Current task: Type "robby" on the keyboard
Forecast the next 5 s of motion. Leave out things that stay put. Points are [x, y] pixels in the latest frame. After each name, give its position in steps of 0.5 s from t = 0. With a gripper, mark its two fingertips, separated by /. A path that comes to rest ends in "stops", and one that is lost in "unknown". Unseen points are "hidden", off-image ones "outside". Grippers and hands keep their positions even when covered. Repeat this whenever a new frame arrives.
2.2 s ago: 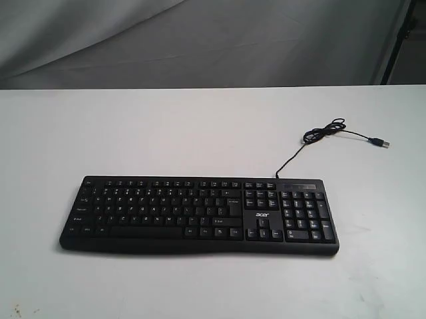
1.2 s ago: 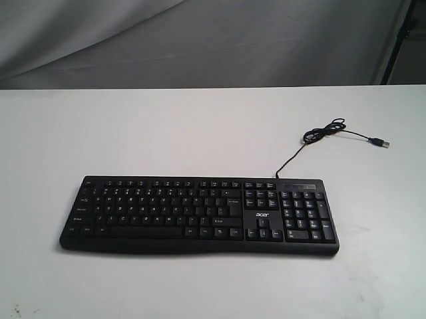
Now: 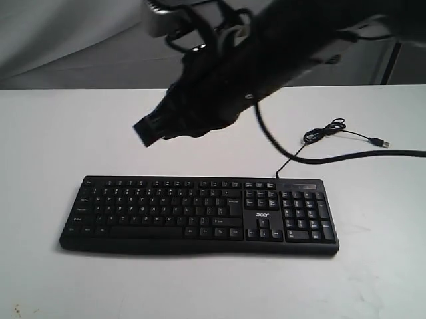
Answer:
robot's right gripper: [164, 130]/[164, 130] [120, 186]/[120, 186] [125, 186]/[125, 186] [126, 183]/[126, 183] [119, 187]/[119, 187] [123, 190]/[123, 190] [126, 194]/[126, 194] [129, 199]/[129, 199] [130, 184]/[130, 184] [183, 192]/[183, 192] [185, 195]/[185, 195]

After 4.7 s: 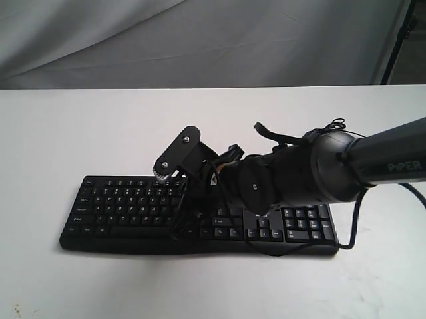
robot's right gripper: [184, 192]/[184, 192] [185, 195]/[185, 195] [185, 199]/[185, 199] [186, 200]/[186, 200] [181, 187]/[181, 187] [142, 185]/[142, 185] [142, 214]/[142, 214] [144, 219]/[144, 219] [142, 213]/[142, 213] [144, 218]/[144, 218] [144, 184]/[144, 184]

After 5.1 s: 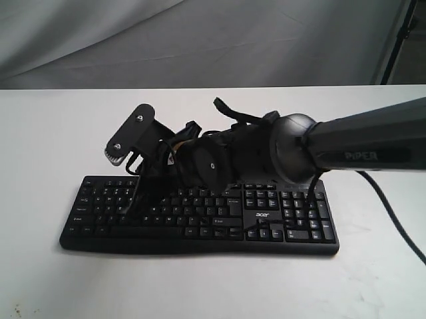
robot's right gripper: [142, 174]/[142, 174] [148, 192]/[148, 192] [150, 194]/[150, 194] [148, 189]/[148, 189] [198, 164]/[198, 164] [294, 153]/[294, 153] [364, 116]/[364, 116] outside outside outside outside

